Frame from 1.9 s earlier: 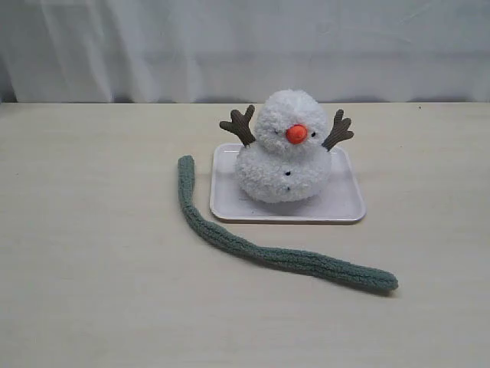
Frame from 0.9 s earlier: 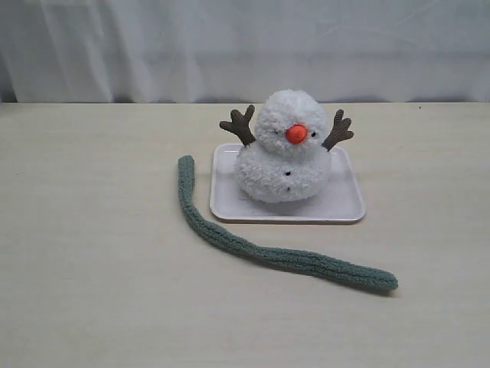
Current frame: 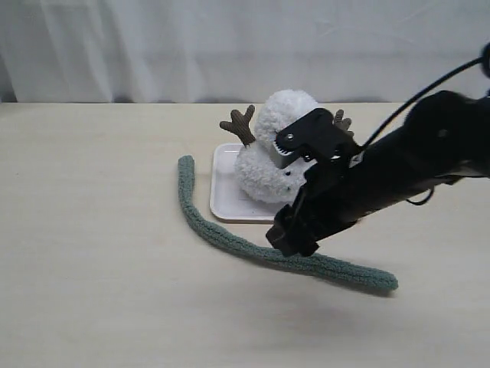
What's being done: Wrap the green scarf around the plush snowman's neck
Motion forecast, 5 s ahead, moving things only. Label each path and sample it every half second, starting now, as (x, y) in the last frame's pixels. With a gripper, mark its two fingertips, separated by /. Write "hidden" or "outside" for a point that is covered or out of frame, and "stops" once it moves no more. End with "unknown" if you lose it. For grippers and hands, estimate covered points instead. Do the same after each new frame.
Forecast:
green scarf: (268, 251) (268, 251) (270, 251) (269, 232) (268, 148) (297, 121) (280, 122) (282, 125) (281, 131) (281, 136) (281, 142)
white plush snowman: (285, 149) (285, 149) (285, 149) (285, 149) (285, 149) (285, 149) (285, 149) (285, 149) (281, 152) (277, 154) (273, 156)
white rectangular tray: (286, 185) (286, 185) (286, 185) (286, 185) (286, 185) (286, 185) (286, 185) (286, 185) (283, 186) (279, 187) (276, 188)
robot's right gripper: (272, 240)/(307, 207) (233, 262)/(259, 224) (243, 263)/(256, 236) (255, 247)/(255, 243) (273, 103)/(274, 99) (282, 61)/(284, 58) (269, 67)/(271, 64) (277, 77)/(279, 74) (297, 74)/(299, 71) (306, 98)/(319, 80) (287, 107)/(312, 87)

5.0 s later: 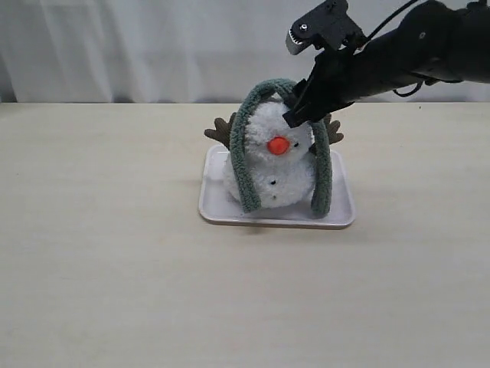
green scarf: (281, 142) (284, 140) (284, 140) (284, 140) (284, 140) (282, 140) (283, 141) (284, 141) (285, 143) (292, 153) (293, 155)
white plush snowman: (273, 156) (275, 153) (276, 153) (276, 153) (276, 153) (275, 152) (275, 151) (276, 152) (277, 153) (284, 158) (285, 158)
robot's right gripper: (287, 107)/(312, 87) (279, 82)/(307, 69) (301, 58)/(324, 47) (271, 75)/(299, 61) (271, 99)/(293, 72) (274, 97)/(276, 94) (271, 97)/(273, 93) (247, 45)/(268, 33) (259, 102)/(262, 101) (259, 133)/(261, 131) (222, 70)/(252, 60)

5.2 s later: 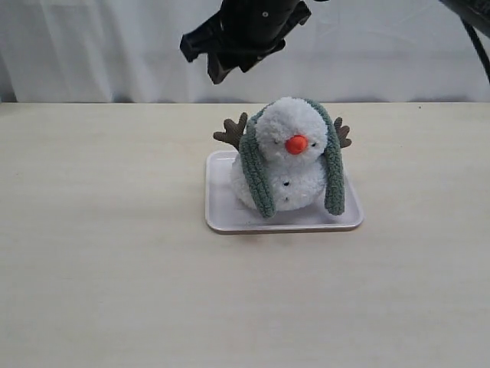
green scarf: (292, 155) (292, 155) (292, 155) (292, 155) (295, 154) (302, 152) (302, 155) (297, 161) (297, 163) (299, 170) (297, 165)
robot's right gripper: (210, 80)/(239, 70) (229, 196)/(258, 180) (244, 211)/(278, 192) (249, 223)/(267, 213) (281, 209)/(283, 208) (313, 216)/(315, 213) (309, 229)/(321, 217) (264, 127)/(292, 111) (273, 105)/(275, 104) (268, 128)/(271, 127) (269, 96)/(275, 93)

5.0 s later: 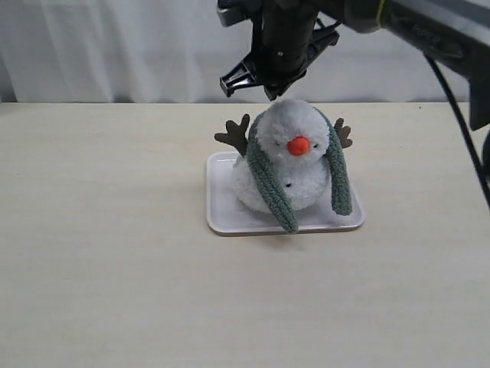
green scarf: (297, 165) (297, 165) (297, 165) (297, 165) (296, 166) (292, 168) (288, 173) (288, 172) (285, 170) (280, 167) (286, 168)
robot's right gripper: (269, 96)/(275, 93) (295, 63)/(323, 54) (378, 145)/(421, 135) (328, 188)/(361, 180) (339, 198)/(342, 197) (322, 207)/(324, 206) (306, 221)/(308, 221) (300, 226)/(312, 225) (262, 211)/(296, 211) (261, 209)/(286, 203) (279, 214)/(282, 213)

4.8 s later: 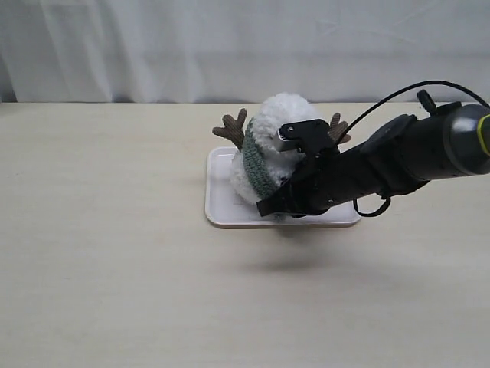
green scarf: (281, 166) (292, 170) (299, 172) (301, 173) (302, 175) (302, 175) (302, 175) (303, 176) (304, 178) (306, 181) (307, 182)
white plush snowman: (281, 152) (285, 158) (287, 160) (286, 157) (286, 156) (286, 156) (286, 156) (286, 157) (288, 159) (289, 161) (291, 163)
robot's right gripper: (275, 207)/(277, 207) (306, 215)/(309, 214) (310, 227)/(313, 226) (307, 241)/(339, 224) (299, 243)/(333, 228) (263, 99)/(267, 97) (253, 95)/(256, 94) (257, 126)/(260, 125) (257, 138)/(259, 137) (281, 104)/(284, 103) (277, 131)/(279, 130)

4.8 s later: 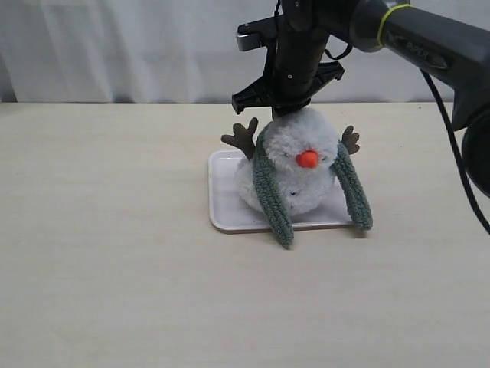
green scarf: (306, 182) (309, 182) (309, 181) (309, 181) (309, 181) (307, 181) (298, 183) (291, 183) (289, 182) (280, 183) (262, 183)
white plush snowman: (290, 163) (292, 163) (292, 162) (292, 162) (292, 162) (292, 161) (290, 160) (289, 159) (289, 159) (281, 159) (266, 158)
white rectangular tray: (285, 191) (288, 196) (289, 197) (289, 197) (289, 197) (289, 197) (289, 197) (289, 197) (289, 197) (282, 195) (270, 192)
robot's right gripper: (277, 123)/(280, 122) (278, 119)/(280, 118) (286, 59)/(315, 51) (346, 127)/(379, 123) (330, 185)/(363, 174) (345, 193)/(375, 179) (339, 213)/(341, 212) (305, 221)/(307, 221) (284, 224)/(310, 222) (272, 227)/(299, 222) (249, 232)/(283, 224)

